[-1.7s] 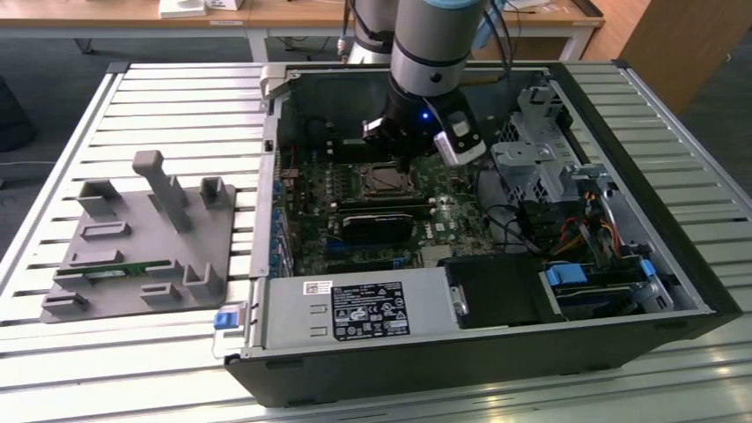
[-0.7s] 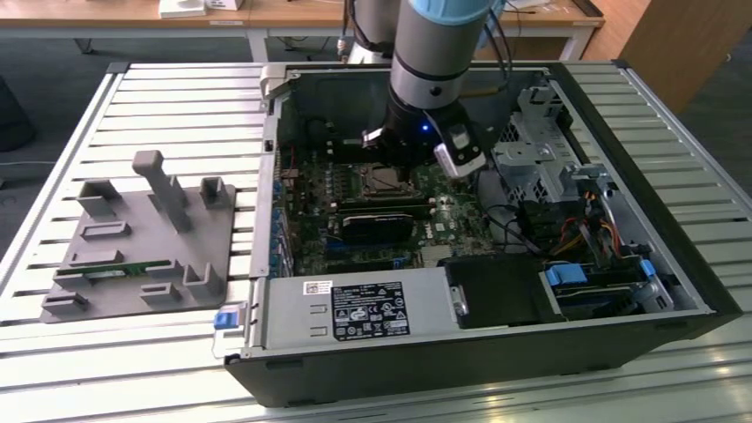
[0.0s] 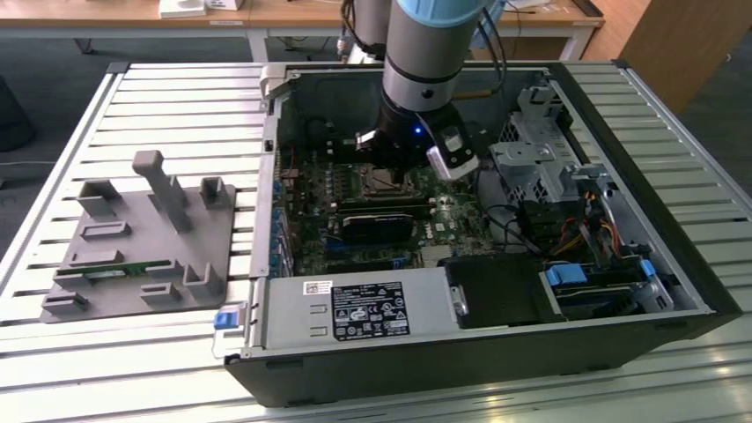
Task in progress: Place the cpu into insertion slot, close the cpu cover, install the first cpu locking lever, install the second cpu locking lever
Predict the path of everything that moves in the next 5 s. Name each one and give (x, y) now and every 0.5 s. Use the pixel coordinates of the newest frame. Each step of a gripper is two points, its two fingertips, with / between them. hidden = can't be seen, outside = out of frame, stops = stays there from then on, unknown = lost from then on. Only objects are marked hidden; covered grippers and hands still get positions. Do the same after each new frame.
gripper: (397, 186)/(396, 186) (394, 189)/(393, 189) (388, 191)/(387, 191) (383, 193)/(383, 193) (382, 197)/(382, 197) (379, 198)/(378, 198) (377, 201)/(377, 201) (375, 202)/(375, 202) stops

